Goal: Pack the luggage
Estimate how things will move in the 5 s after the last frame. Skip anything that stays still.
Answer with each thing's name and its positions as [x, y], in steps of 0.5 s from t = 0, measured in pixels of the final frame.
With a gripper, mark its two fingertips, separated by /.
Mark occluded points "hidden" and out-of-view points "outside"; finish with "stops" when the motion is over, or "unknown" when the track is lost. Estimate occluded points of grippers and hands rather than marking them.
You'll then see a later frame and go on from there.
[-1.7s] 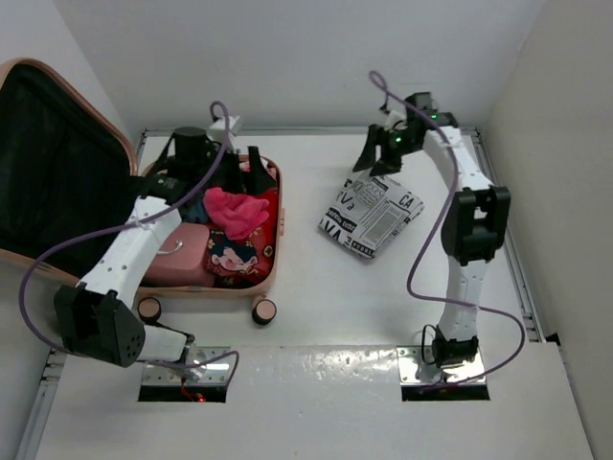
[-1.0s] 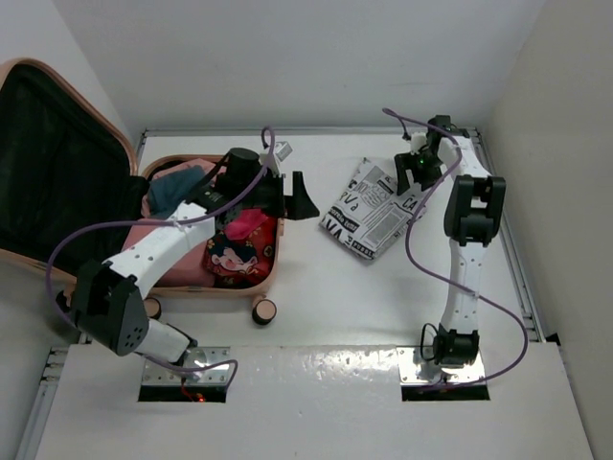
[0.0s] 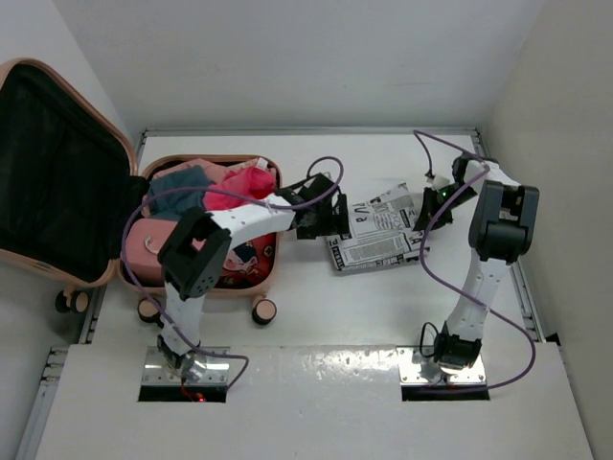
newspaper-print folded cloth: [377, 232] [377, 234] [372, 232] [334, 182] [261, 167] [222, 190] [220, 195] stops
robot's left gripper: [316, 235]/[346, 232] [329, 242]/[358, 241] [351, 244]/[352, 244] [321, 183]/[326, 184] [224, 164]/[230, 164] [177, 202]/[183, 201] [163, 210]/[191, 206] [164, 134]/[189, 138] [255, 161]/[263, 163] [260, 184]/[262, 184] [258, 178]/[276, 183]
robot's right gripper: [416, 234]/[416, 234] [415, 237]/[415, 237] [408, 238]/[408, 238] [370, 186]/[370, 186] [283, 165]/[283, 165] [249, 199]/[249, 199] [254, 216]/[259, 215] [281, 194]/[293, 190] [329, 188]/[339, 189] [338, 189]/[348, 190] [342, 191]/[353, 193]

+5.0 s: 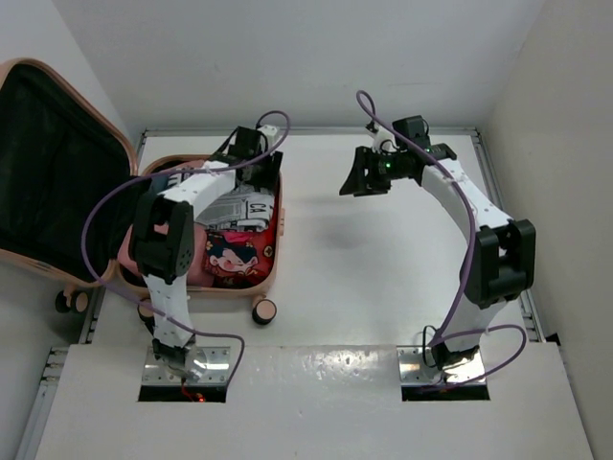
pink hard-shell suitcase: [139, 199] [139, 199] [139, 199] [139, 199] [139, 199] [147, 202] [175, 212] [196, 219] stops
robot's left gripper: [258, 176]/[276, 181] [144, 77]/[176, 86] outside/[28, 113] outside outside/[18, 117] [10, 90]/[18, 94] [299, 62]/[317, 102] [174, 49]/[219, 68] [89, 200]/[127, 204] [67, 239]/[99, 235] [91, 263]/[108, 263]
robot's right gripper: [342, 192]/[353, 193] [329, 192]/[341, 191] [318, 198]/[330, 195] [317, 199]/[329, 197] [316, 201]/[329, 199] [316, 201]/[329, 199] [327, 206]/[339, 204] [334, 218]/[347, 216] [337, 258]/[345, 250] [336, 288]/[339, 275] [332, 301]/[332, 287]

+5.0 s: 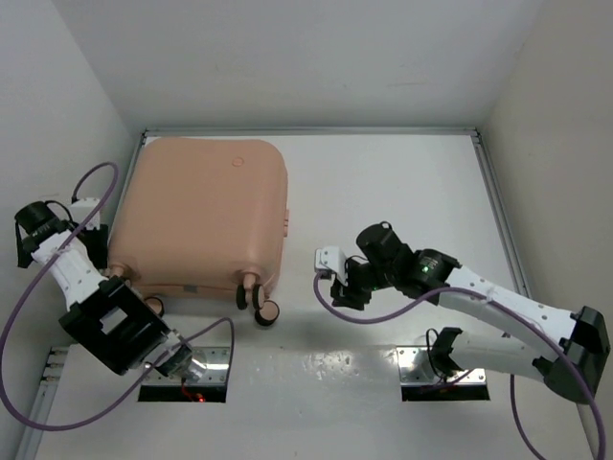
pink hard-shell suitcase: [199, 219] [230, 219] [266, 212] [266, 208] [265, 194] [263, 187] [266, 193] stops
robot's left gripper: [91, 263]/[108, 263] [135, 262]/[151, 264] [169, 232]/[188, 237] [140, 225]/[163, 226] [142, 230]/[162, 229] [168, 229]/[188, 227] [168, 226]/[187, 224] [175, 226]/[195, 227] stops
robot's right gripper: [332, 302]/[332, 287] [319, 326]/[316, 312] [302, 294]/[302, 292] [331, 279]/[331, 279] [357, 240]/[357, 240] [376, 235]/[380, 232] [349, 251]/[354, 246] [373, 227]/[398, 214] [355, 225]/[377, 209] [354, 224]/[375, 212] [354, 213]/[365, 206]

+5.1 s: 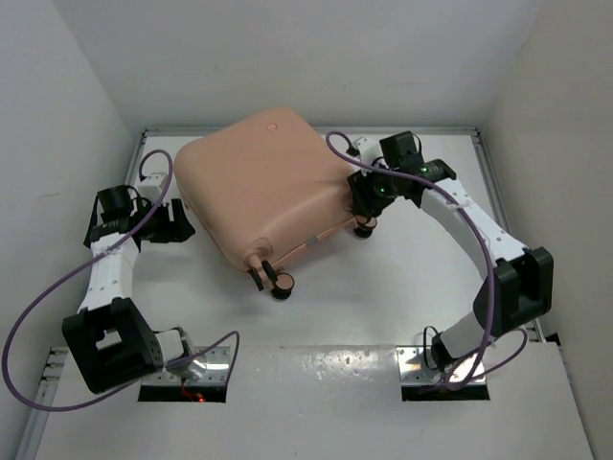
robot's left gripper: [173, 228]/[193, 229] [174, 229]/[194, 230] [173, 229]/[195, 229] [166, 218]/[193, 217] [153, 215]/[178, 208] [135, 215]/[157, 202] [134, 217]/[154, 202] [139, 223]/[157, 207] [132, 199]/[149, 184] [136, 203]/[152, 187] [138, 206]/[154, 190]
robot's right gripper: [355, 209]/[366, 201] [359, 200]/[370, 191] [358, 202]/[370, 192] [382, 195]/[408, 186] [373, 259]/[373, 259] [358, 257]/[358, 258] [351, 233]/[351, 233] [391, 198]/[391, 198] [393, 203]/[393, 203] [346, 225]/[346, 225] [345, 203]/[345, 203]

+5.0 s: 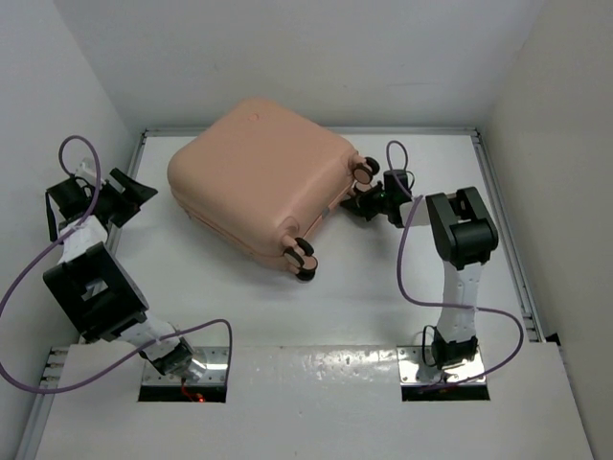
pink hard-shell suitcase: [262, 183] [262, 176] [263, 176] [273, 179] [292, 182] [311, 185] [317, 186] stops
robot's left gripper: [138, 206]/[154, 190] [134, 195]/[152, 179] [149, 171]/[167, 162] [189, 198]/[206, 193] [199, 195]/[216, 188] [219, 193]/[236, 189] [218, 193]/[234, 189] [224, 189]/[239, 186] [236, 195]/[242, 194] stops
robot's right gripper: [345, 202]/[345, 202] [375, 156]/[375, 156] [382, 168]/[383, 171] [411, 153]/[413, 156] [433, 162]/[435, 165] [430, 180]/[433, 182] [432, 220]/[433, 220] [430, 254]/[430, 254] [413, 280]/[413, 280] [396, 277]/[396, 277] [375, 268]/[375, 268]

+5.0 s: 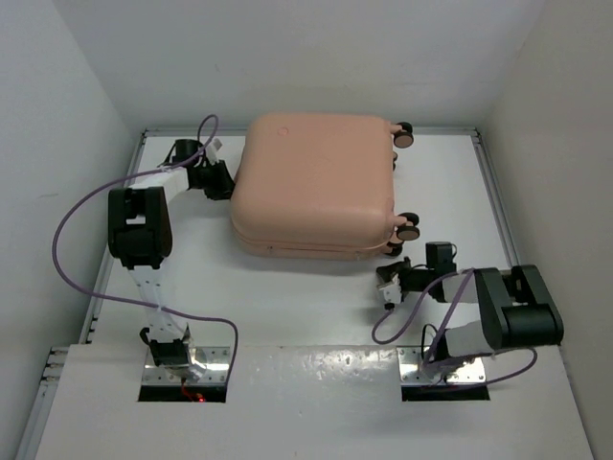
pink hard-shell suitcase: [316, 186] [306, 181] [291, 176] [286, 174] [286, 174] [286, 174] [286, 174] [286, 174] [285, 171] [284, 168] [279, 151]
robot's left gripper: [235, 195]/[238, 194] [224, 197]/[227, 196] [208, 203]/[211, 202] [207, 204]/[209, 202] [207, 203]/[209, 202] [207, 203]/[210, 202] [207, 203]/[210, 202] [207, 204]/[210, 202] [204, 204]/[207, 203] [201, 201]/[204, 199] [199, 183]/[202, 181]
robot's right gripper: [376, 270]/[376, 270] [380, 235]/[380, 235] [379, 214]/[379, 214] [371, 244]/[374, 239] [355, 249]/[362, 244] [343, 239]/[349, 236] [339, 231]/[341, 230] [339, 229]/[339, 229] [357, 224]/[357, 224] [367, 212]/[367, 212] [362, 187]/[362, 187]

